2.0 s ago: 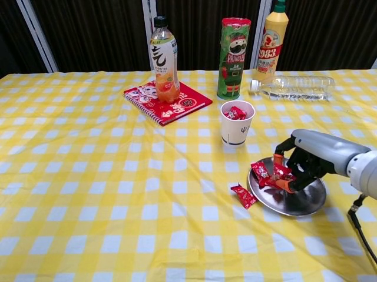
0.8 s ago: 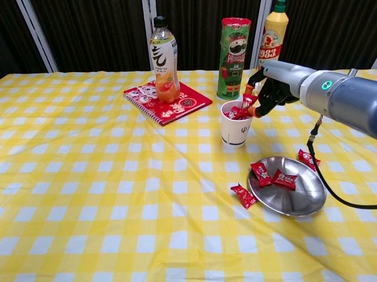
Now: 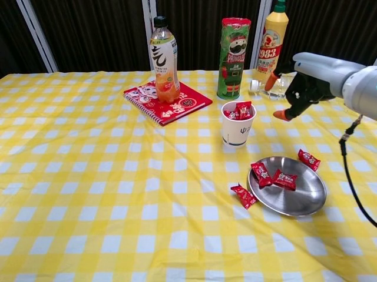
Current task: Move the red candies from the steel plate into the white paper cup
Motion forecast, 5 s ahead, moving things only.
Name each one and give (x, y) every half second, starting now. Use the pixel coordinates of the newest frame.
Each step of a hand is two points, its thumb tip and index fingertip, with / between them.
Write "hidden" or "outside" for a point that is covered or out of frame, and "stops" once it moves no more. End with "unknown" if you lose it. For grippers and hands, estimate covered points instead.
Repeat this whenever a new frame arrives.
red wrapped candy: (309, 160) (309, 160) (309, 160) (309, 160) (310, 160) (310, 160) (310, 154) (293, 124) (259, 109) (241, 111) (238, 113)
robot hand with orange fingertips: (274, 114)/(267, 89) (305, 149)/(295, 125) (306, 153)/(299, 136) (303, 155)/(297, 139) (301, 157)/(297, 142) (306, 159)/(303, 149) (305, 151)/(305, 147) (289, 121)/(290, 117) (257, 105)/(257, 101) (239, 104)/(235, 96) (243, 110)/(234, 97)

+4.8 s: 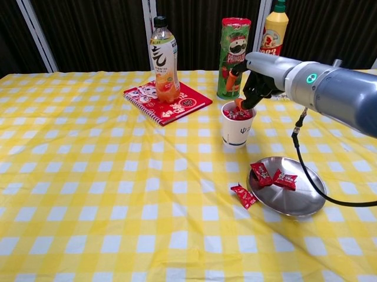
red wrapped candy: (244, 196) (244, 196) (244, 196) (244, 196) (246, 199) (246, 187) (241, 132) (239, 108) (237, 107) (241, 109) (242, 108)
robot hand with orange fingertips: (236, 101)/(229, 90) (249, 132)/(239, 116) (245, 188)/(232, 169) (240, 204)/(229, 184) (243, 205)/(237, 193) (241, 191)/(238, 183) (235, 135)/(235, 129) (233, 110)/(234, 104) (232, 108)/(231, 103) (235, 104)/(228, 92) (256, 119)/(246, 101)

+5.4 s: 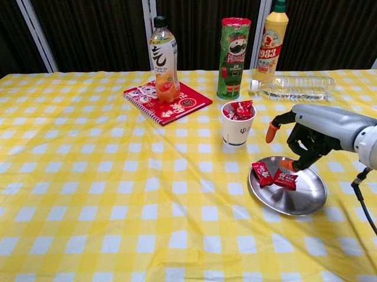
red wrapped candy: (285, 180) (285, 180) (288, 182) (292, 184) (299, 183) (307, 182) (307, 180) (290, 144) (259, 109) (242, 105) (238, 109)
robot hand with orange fingertips: (280, 163)/(269, 141) (282, 180)/(272, 160) (282, 189)/(278, 175) (283, 188)/(283, 180) (290, 184)/(288, 179) (298, 179)/(295, 180) (298, 175)/(295, 178) (282, 139)/(280, 143) (251, 104)/(249, 108) (235, 100)/(233, 100) (233, 109)/(227, 95)

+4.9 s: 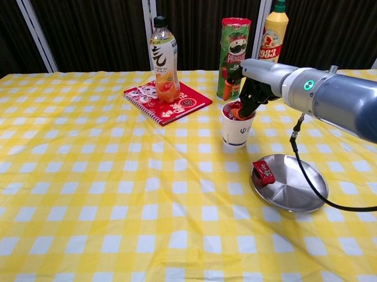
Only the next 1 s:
robot hand with orange fingertips: (232, 111)/(226, 99) (239, 99)/(231, 79) (356, 120)/(332, 58)

